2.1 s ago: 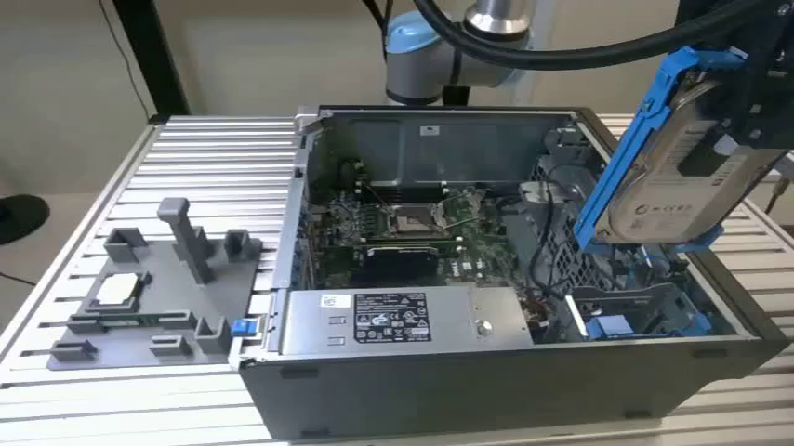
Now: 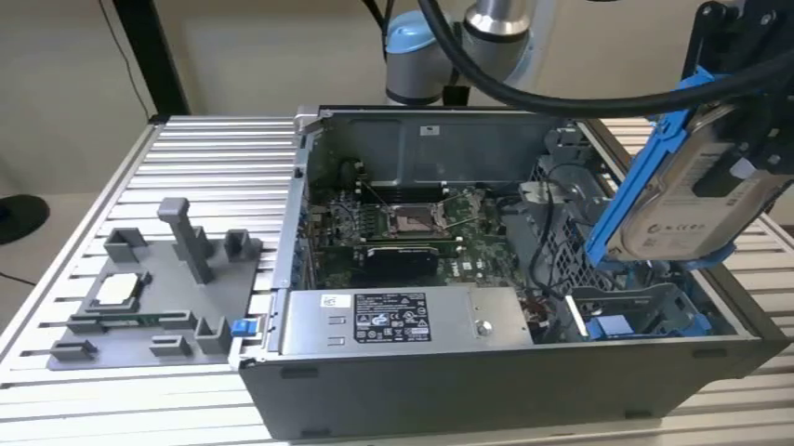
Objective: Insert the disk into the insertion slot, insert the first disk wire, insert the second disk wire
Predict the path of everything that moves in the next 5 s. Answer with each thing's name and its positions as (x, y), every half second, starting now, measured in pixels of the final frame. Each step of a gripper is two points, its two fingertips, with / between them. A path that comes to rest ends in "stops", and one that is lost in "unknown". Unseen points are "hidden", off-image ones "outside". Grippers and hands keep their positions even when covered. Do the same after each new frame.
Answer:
hard disk in blue caddy: (702, 173) (712, 187) (716, 196) (716, 203) (711, 209) (706, 216) (702, 222) (697, 228) (691, 234) (686, 240) (682, 245)
gripper: (730, 155)/(730, 155) (735, 164)/(735, 164) (734, 170)/(734, 170) (731, 172)/(731, 172) (731, 173)/(731, 173) (727, 177)/(727, 177) (719, 183)/(719, 183) (712, 189)/(712, 189) (705, 194)/(705, 194) (698, 198)/(698, 198) (692, 202)/(692, 202)

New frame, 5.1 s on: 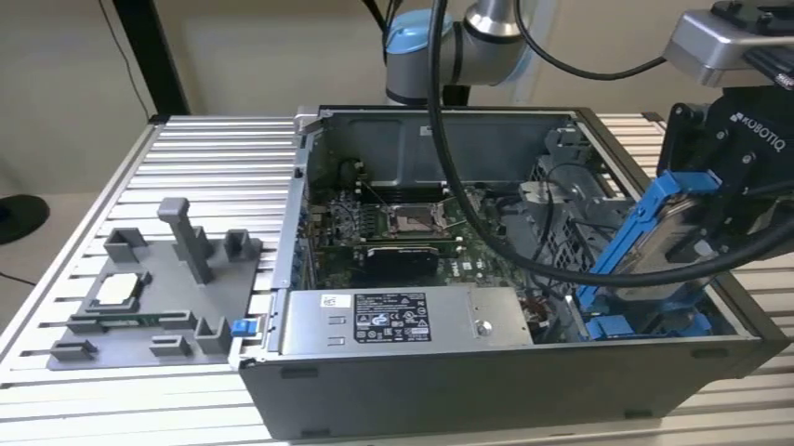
hard disk in blue caddy: (681, 247) (678, 252) (674, 256) (669, 260) (665, 264) (661, 266) (627, 315) (607, 344) stops
gripper: (692, 202)/(692, 202) (689, 205)/(689, 205) (684, 209)/(684, 209) (679, 213)/(679, 213) (673, 212)/(673, 212) (672, 213)/(672, 213) (655, 175)/(708, 239) (664, 164)/(719, 230) (664, 158)/(719, 223) (651, 154)/(703, 216) (641, 153)/(691, 213)

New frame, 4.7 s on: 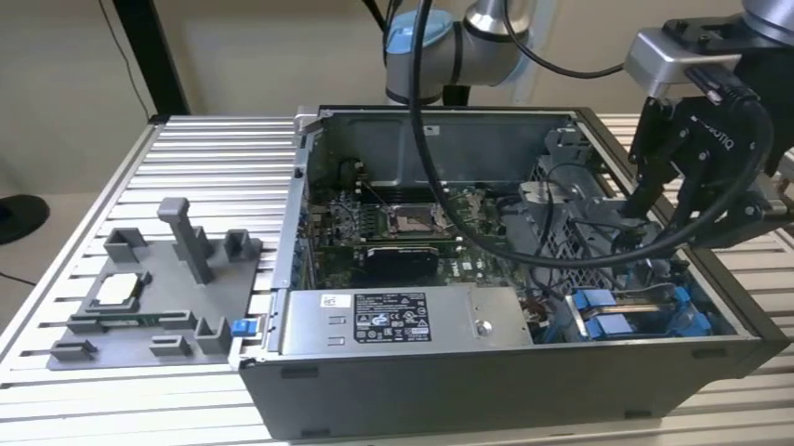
gripper: (647, 154)/(698, 215) (640, 153)/(690, 213) (637, 154)/(688, 214) (637, 154)/(689, 214) (638, 155)/(692, 214) (638, 156)/(692, 215) (636, 158)/(691, 217) (654, 193)/(654, 193) (654, 193)/(654, 193) (654, 193)/(654, 193) (663, 196)/(663, 196)

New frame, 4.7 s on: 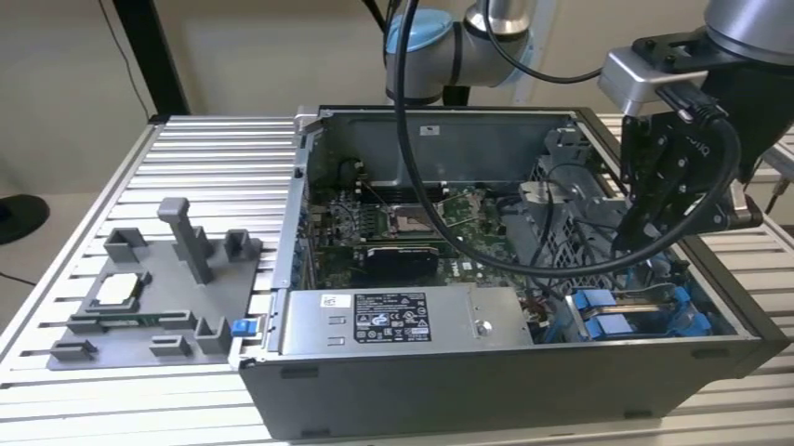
gripper: (656, 194)/(656, 194) (669, 197)/(669, 197) (682, 200)/(682, 200) (686, 205)/(686, 205) (684, 210)/(684, 210) (680, 215)/(680, 215) (677, 219)/(677, 219) stops

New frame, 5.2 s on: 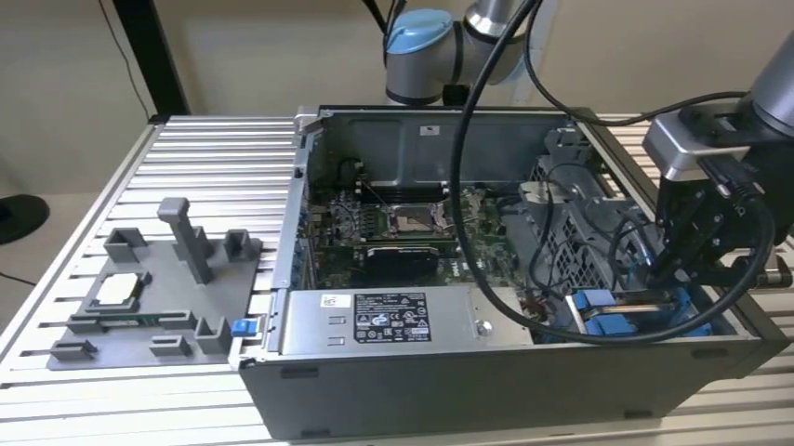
gripper: (673, 221)/(673, 221) (672, 223)/(672, 223) (670, 224)/(670, 224) (669, 225)/(669, 225) (669, 226)/(669, 226) (668, 227)/(668, 227) (667, 228)/(667, 228) stops

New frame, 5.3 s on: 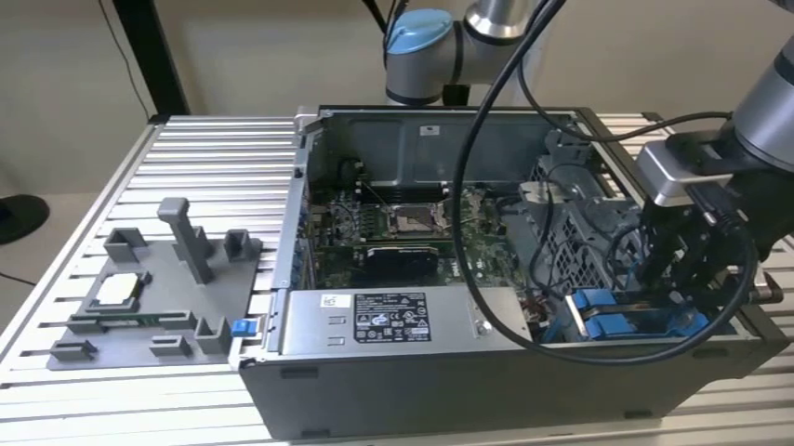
gripper: (648, 197)/(694, 256) (651, 194)/(698, 253) (658, 185)/(707, 245) (668, 174)/(719, 235) (670, 171)/(722, 233) (670, 171)/(722, 232) (670, 171)/(722, 232) (680, 169)/(733, 229) (686, 168)/(738, 227) (683, 167)/(734, 226) (677, 171)/(727, 229)

